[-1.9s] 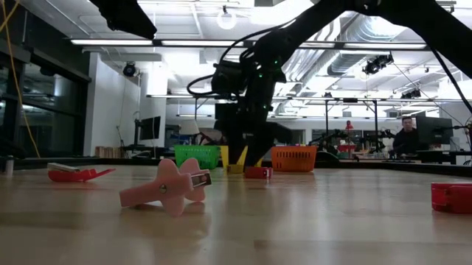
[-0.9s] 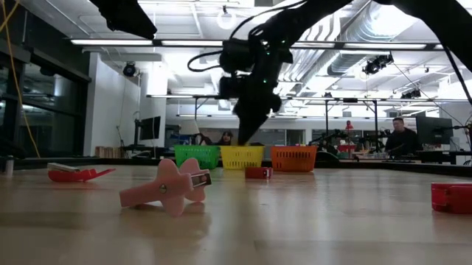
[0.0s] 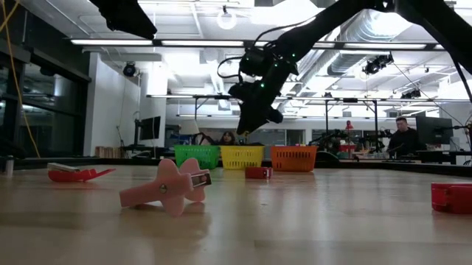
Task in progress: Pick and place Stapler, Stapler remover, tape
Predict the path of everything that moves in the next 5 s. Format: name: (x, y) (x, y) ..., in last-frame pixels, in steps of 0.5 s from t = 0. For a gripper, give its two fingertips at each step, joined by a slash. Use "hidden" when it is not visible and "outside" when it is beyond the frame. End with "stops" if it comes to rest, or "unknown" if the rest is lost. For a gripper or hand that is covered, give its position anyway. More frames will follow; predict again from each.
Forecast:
robot's left gripper: (153, 39)/(156, 34) (153, 39)/(156, 33) (154, 38)/(156, 32) (155, 36)/(155, 30) (156, 35)/(154, 29) (152, 38)/(150, 32) (143, 47)/(139, 40) (133, 53)/(126, 47) (134, 52)/(126, 46) (134, 52)/(125, 46) (131, 54)/(122, 48)
robot's right gripper: (238, 133)/(241, 135) (237, 133)/(246, 137) (258, 104)/(266, 112) (301, 75)/(308, 86) (324, 46)/(323, 63) outside/(359, 30) (457, 32)/(403, 67) outside/(412, 122) outside/(430, 159) outside/(464, 208) outside

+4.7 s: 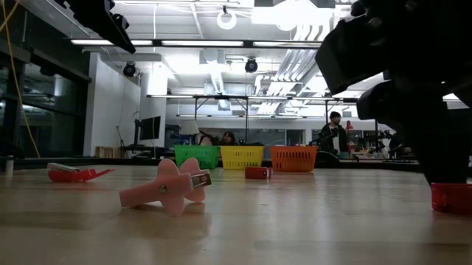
rounded red stapler: (456, 198) (466, 201) (350, 154) (240, 91) (232, 96) hidden hidden hidden hidden hidden hidden
robot's left gripper: (133, 53)/(125, 47) (131, 54)/(122, 48) (132, 54)/(123, 48) (150, 31)/(140, 24) (162, 23)/(157, 15) (160, 28)/(159, 20) (160, 30)/(160, 21) (153, 58)/(147, 50) (99, 99)/(79, 88) (84, 126)/(58, 120) (80, 152)/(53, 150)
robot's right gripper: outside outside (351, 168)/(348, 166) (209, 84)/(212, 84) (231, 96)/(233, 96) (242, 136)/(245, 137) (242, 146)/(250, 147) (244, 119)/(256, 121) (269, 73)/(279, 75) (274, 64)/(284, 67) (272, 62)/(281, 65)

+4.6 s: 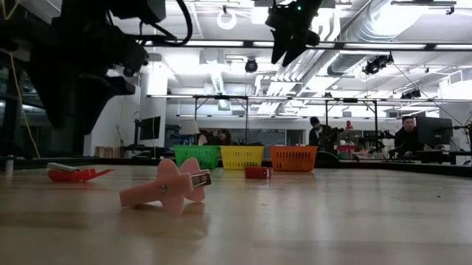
red and metal staple remover: (77, 174) (77, 174) (77, 174) (77, 174) (78, 174) (88, 163) (131, 107) (174, 51) hidden hidden hidden
robot's left gripper: (85, 133)/(59, 128) (78, 155)/(51, 153) (74, 159)/(44, 159) (73, 166)/(45, 168) (76, 175)/(48, 180) (68, 183)/(44, 187) (62, 184)/(54, 186) (150, 106)/(147, 106) outside outside outside
robot's right gripper: (273, 64)/(283, 67) (272, 62)/(281, 65) (271, 62)/(281, 65) (270, 61)/(280, 64) (270, 60)/(280, 64) (270, 60)/(280, 64) (270, 61)/(280, 64) (267, 35)/(273, 40) outside outside outside

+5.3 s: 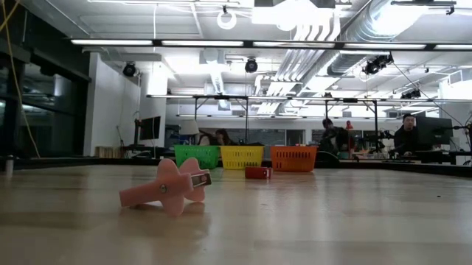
red and metal staple remover: hidden hidden hidden (249, 24) (245, 63) (243, 110) hidden hidden hidden hidden hidden
robot's left gripper: outside outside outside outside outside outside outside outside (188, 18)/(175, 11) (170, 81)/(141, 77) (161, 122)/(126, 115)
robot's right gripper: outside outside outside outside (235, 57)/(237, 58) (234, 122)/(237, 123) (235, 129)/(239, 130) (233, 120)/(245, 126) (265, 76)/(275, 81) (298, 20)/(309, 28) outside/(320, 8)

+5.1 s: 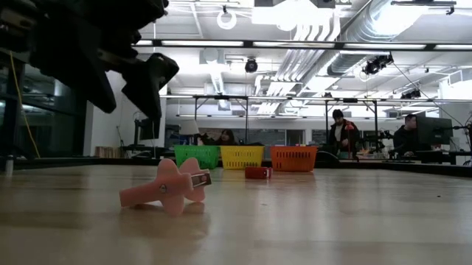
pink flower-shaped stapler: (169, 187) (169, 187) (169, 187) (169, 187) (172, 186) (198, 175) (243, 140) (232, 124) (209, 136) (200, 138) hidden
robot's left gripper: (156, 121)/(114, 115) (179, 145)/(105, 148) (186, 192)/(120, 208) (186, 201)/(132, 228) (183, 201)/(149, 218) (186, 195)/(177, 199) (240, 154)/(243, 153) (225, 127)/(230, 127) (203, 134)/(207, 134) (192, 140)/(201, 139) (200, 129)/(214, 123)
robot's right gripper: outside/(324, 3) outside outside outside outside outside outside outside outside outside outside

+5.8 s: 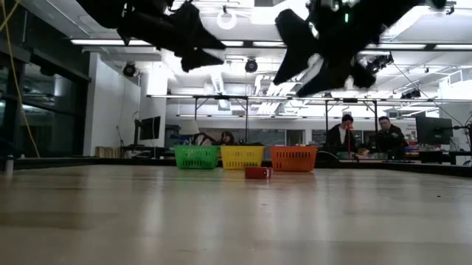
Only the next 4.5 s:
robot's left gripper: (223, 64)/(226, 51) outside outside outside outside stops
robot's right gripper: (277, 83)/(298, 92) (231, 138)/(254, 144) (236, 164)/(253, 162) (257, 192)/(287, 197) (249, 197)/(276, 197) (263, 203)/(292, 204) (266, 200)/(290, 199) (262, 201)/(291, 197) (250, 196)/(279, 193) (255, 196)/(272, 193)

